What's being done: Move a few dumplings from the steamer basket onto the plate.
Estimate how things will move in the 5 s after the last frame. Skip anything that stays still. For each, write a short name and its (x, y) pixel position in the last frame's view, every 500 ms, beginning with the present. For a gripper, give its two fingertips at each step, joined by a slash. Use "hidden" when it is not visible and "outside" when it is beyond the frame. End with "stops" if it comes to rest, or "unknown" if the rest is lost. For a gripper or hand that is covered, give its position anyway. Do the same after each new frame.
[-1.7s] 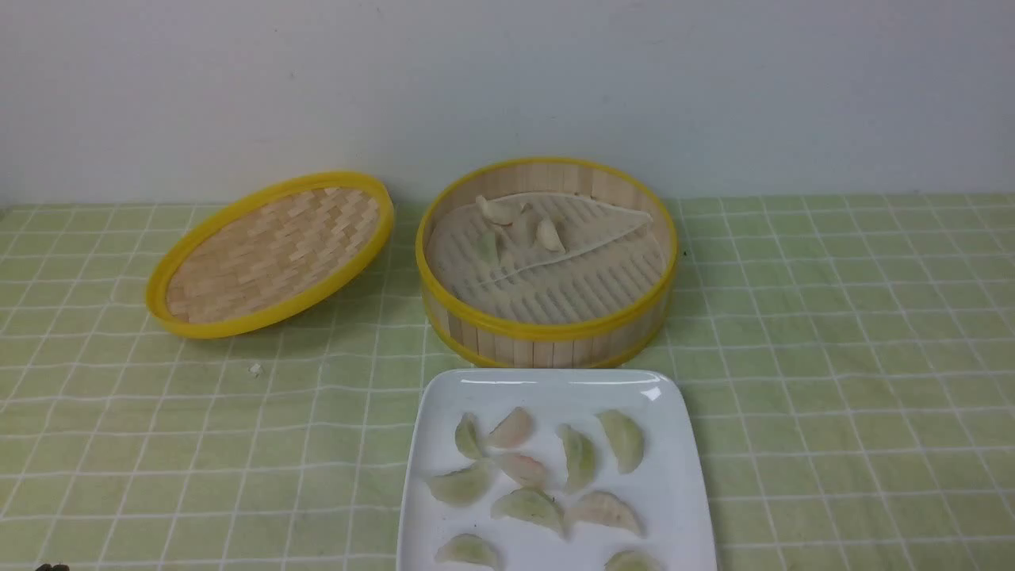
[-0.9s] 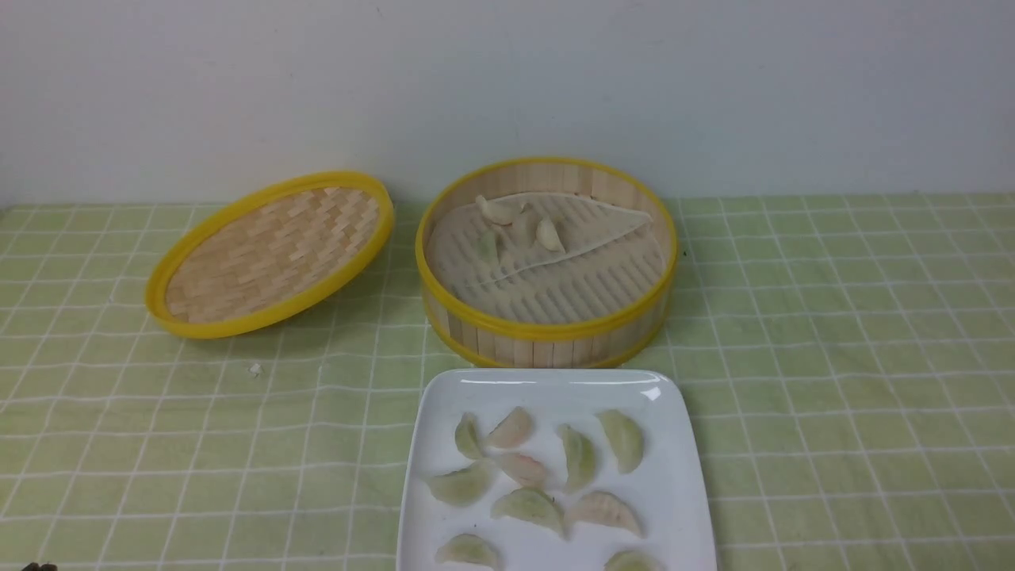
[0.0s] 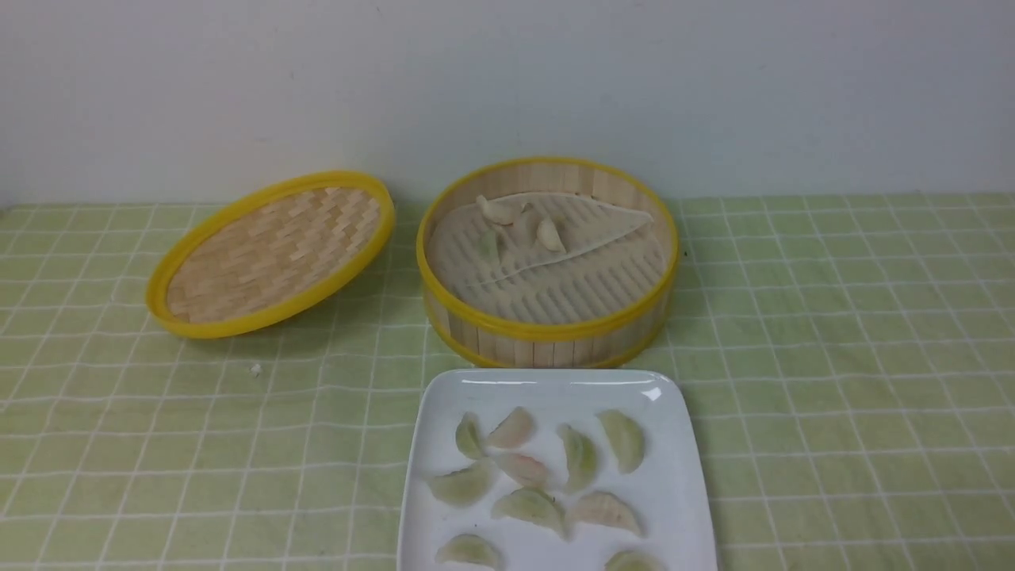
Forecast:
green dumpling: (490, 244) (490, 244) (490, 244) (490, 244) (490, 244) hidden hidden hidden (555, 422) (553, 431) (550, 444)
robot's left gripper: outside (193, 225)/(193, 225) (410, 148)/(410, 148) (467, 176)/(481, 181) (466, 211)/(506, 224) (480, 245)/(497, 251) (472, 190)/(476, 191) (444, 223)/(449, 224) (516, 422)/(521, 425) (529, 384)/(566, 408) (522, 162)/(524, 162)

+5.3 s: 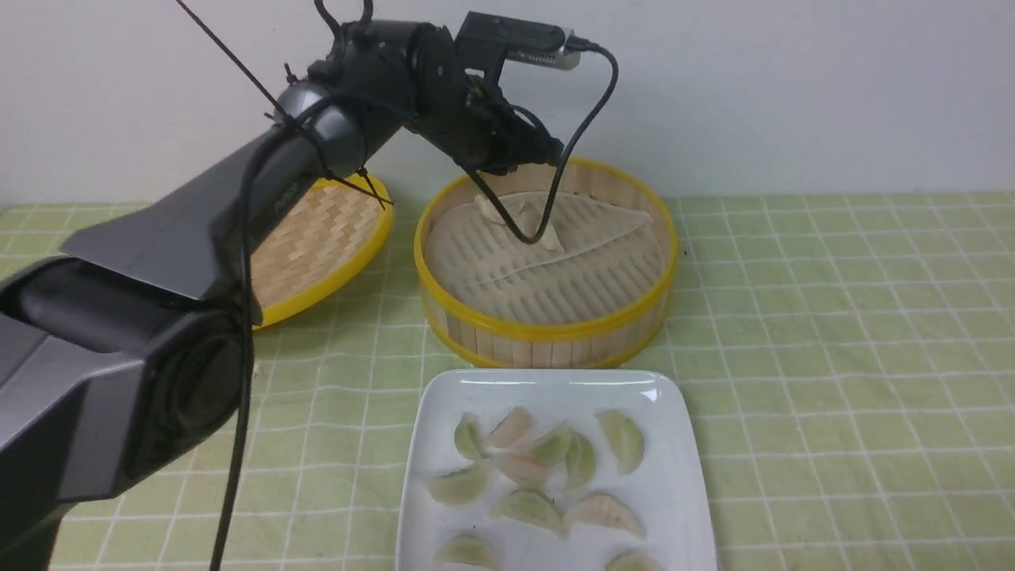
white dumpling: (496, 211) (496, 211) (496, 211) hidden hidden hidden hidden hidden hidden (517, 569) (517, 569)
robot's left gripper: (515, 161)/(516, 161) (500, 182)/(533, 198) (475, 182)/(508, 198) (480, 209)/(511, 224) (474, 200)/(498, 211) (440, 174)/(466, 186) (455, 245)/(484, 255) (493, 517)/(522, 539) (525, 520)/(557, 547) (528, 458)/(546, 474) (385, 232)/(385, 232)

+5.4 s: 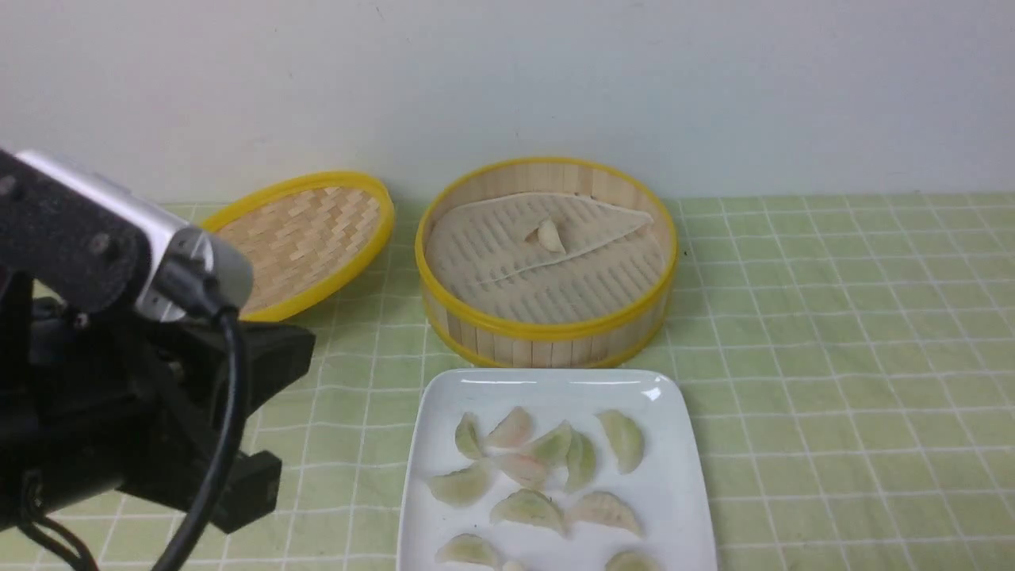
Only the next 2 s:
robot's left gripper: (308, 352)/(308, 352) (173, 346)/(173, 346) (61, 526)/(61, 526) outside outside

